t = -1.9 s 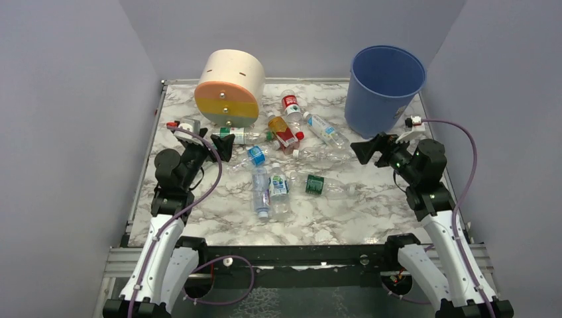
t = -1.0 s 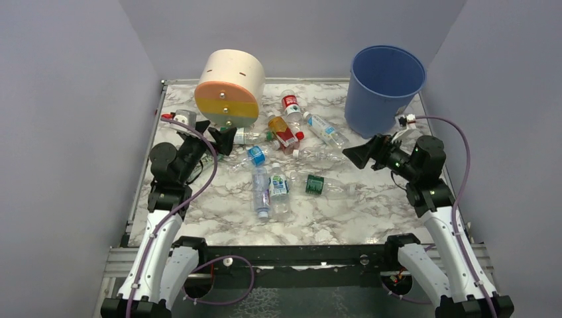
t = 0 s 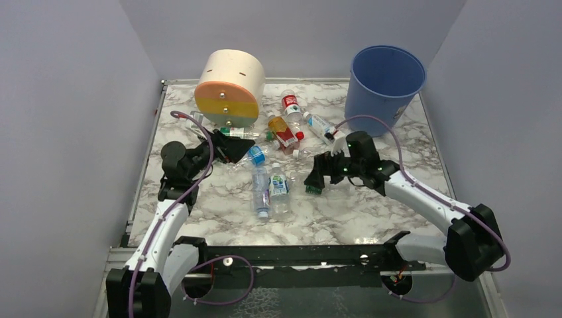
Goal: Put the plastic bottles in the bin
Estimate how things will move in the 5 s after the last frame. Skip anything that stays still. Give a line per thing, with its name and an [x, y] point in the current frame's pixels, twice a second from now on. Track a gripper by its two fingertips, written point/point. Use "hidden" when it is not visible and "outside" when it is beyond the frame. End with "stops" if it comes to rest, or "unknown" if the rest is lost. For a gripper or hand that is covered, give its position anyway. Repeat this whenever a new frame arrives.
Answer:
clear bottle with dark green label: [321, 185] [321, 185] [321, 186] [322, 191] [323, 195] [322, 191] [320, 178] [318, 160] [315, 133] [333, 94] [381, 54]
robot's right gripper: [305, 181]/[322, 172] [295, 181]/[314, 168] [297, 186]/[316, 172] [300, 194]/[319, 182] [303, 192]/[316, 185] [303, 186]/[316, 178] [301, 172]/[314, 164] [297, 151]/[311, 142] [296, 125]/[311, 117] [318, 82]/[335, 77] [368, 38]/[386, 39]

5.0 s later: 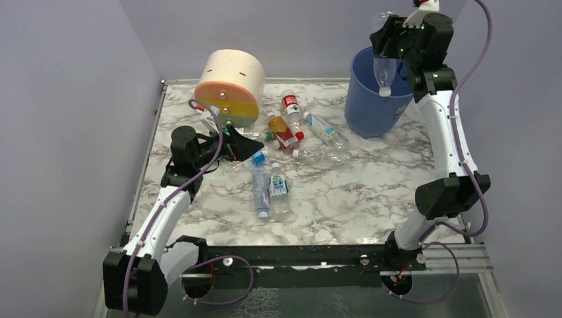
clear bottle with dark green label: [385, 51] [389, 44] [377, 70] [372, 80] hidden hidden [388, 90] stops
robot's left gripper: [250, 141]/[263, 143] [250, 142]/[264, 143] [251, 142]/[265, 141] [253, 141]/[266, 142] [248, 146]/[263, 144] [245, 161]/[261, 157] [260, 182]/[275, 178] [257, 183]/[273, 179] [251, 174]/[269, 172] [247, 184]/[265, 180] [243, 181]/[262, 177]
robot's right gripper: [371, 36]/[388, 37] [381, 25]/[396, 28] [372, 46]/[388, 50] [370, 47]/[392, 52] [347, 66]/[360, 66] [306, 130]/[315, 126] [304, 164]/[314, 162] [297, 194]/[310, 191] [280, 191]/[298, 189] [267, 180]/[288, 175] [270, 185]/[291, 180]

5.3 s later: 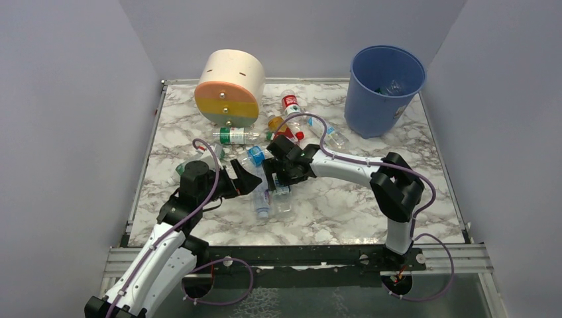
clear bottle with blue, green and white label: [281, 189] [286, 186] [290, 184] [294, 179] [296, 170] [301, 155] [304, 138] [309, 119] [320, 94] [352, 75] [385, 60]
robot's left gripper: [243, 183]/[261, 179] [243, 182]/[261, 179] [243, 184]/[261, 180] [244, 183]/[261, 179] [245, 182]/[263, 178] [248, 183]/[265, 178] [252, 182]/[269, 177] [259, 179]/[276, 175] [272, 182]/[289, 180] [280, 185]/[296, 184] [284, 190]/[301, 190]
robot's right gripper: [270, 188]/[291, 182] [278, 184]/[299, 177] [283, 185]/[302, 178] [286, 178]/[302, 173] [288, 172]/[303, 166] [293, 154]/[308, 151] [296, 137]/[312, 134] [301, 115]/[316, 113] [312, 88]/[328, 88] [343, 62]/[358, 65] [383, 51]/[393, 59]

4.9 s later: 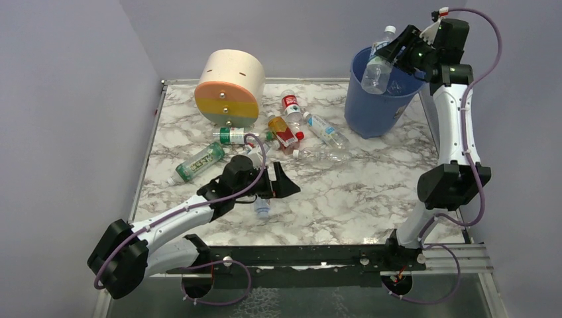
slim bluish bottle with purple label: [262, 192] [262, 192] [262, 192] [262, 192] [262, 192] [262, 192] [262, 192] [262, 192] [262, 192] [266, 190] [272, 186]
robot's left gripper: [283, 188]/[300, 188] [285, 189]/[303, 189] [282, 181]/[302, 183] [272, 183]/[294, 185] [259, 182]/[283, 181] [251, 189]/[276, 185] [249, 199]/[273, 193] [251, 201]/[273, 196] [254, 200]/[272, 196] [256, 200]/[270, 197] [261, 197]/[274, 195]
robot's right gripper: [376, 53]/[388, 60] [389, 45]/[397, 55] [386, 49]/[396, 60] [384, 54]/[396, 66] [355, 70]/[369, 78] [329, 93]/[344, 96] [320, 118]/[335, 121] [318, 128]/[333, 131] [318, 131]/[332, 133] stops

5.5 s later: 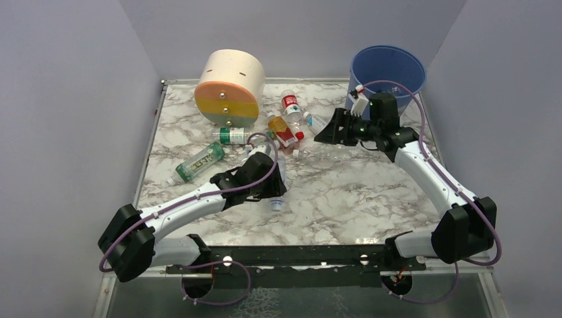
slim bluish bottle with purple label: [278, 182] [291, 180] [303, 180] [306, 183] [306, 182] [305, 181] [305, 180] [304, 177] [302, 167] [299, 157] [299, 144]
robot's left gripper: [272, 190]/[285, 189] [286, 189]/[298, 190] [299, 189]/[311, 192] [300, 191]/[312, 193] [298, 188]/[311, 191] [297, 188]/[310, 191] [295, 187]/[308, 191] [293, 187]/[312, 191] [289, 184]/[312, 190] [279, 172]/[301, 179] [274, 174]/[297, 180]
robot's right gripper: [315, 138]/[328, 140] [311, 146]/[322, 147] [304, 153]/[316, 154] [300, 157]/[312, 157] [301, 162]/[314, 163] [300, 164]/[312, 165] [299, 165]/[310, 167] [300, 167]/[309, 168] [300, 167]/[309, 169] [297, 154]/[306, 156] [295, 129]/[305, 131]

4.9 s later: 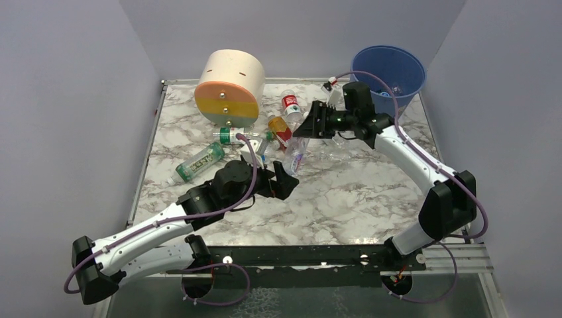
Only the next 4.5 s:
slim bluish bottle with purple label: [297, 149] [310, 122] [341, 92] [377, 69] [390, 64] [398, 67] [375, 71] hidden hidden hidden
robot's left gripper: [275, 173]/[298, 180] [273, 173]/[295, 180] [274, 174]/[297, 181] [275, 175]/[298, 182] [276, 175]/[299, 182] [276, 175]/[299, 181] [277, 177]/[301, 183] [266, 168]/[292, 171] [243, 157]/[269, 157] [237, 152]/[262, 154]
robot's right gripper: [295, 134]/[304, 135] [312, 102]/[321, 105] [351, 73]/[358, 79] [395, 51]/[397, 60] [411, 49]/[413, 60] [419, 53]/[424, 66] [417, 51]/[425, 64] [370, 67]/[382, 76] [338, 103]/[350, 109] [335, 115]/[348, 120]

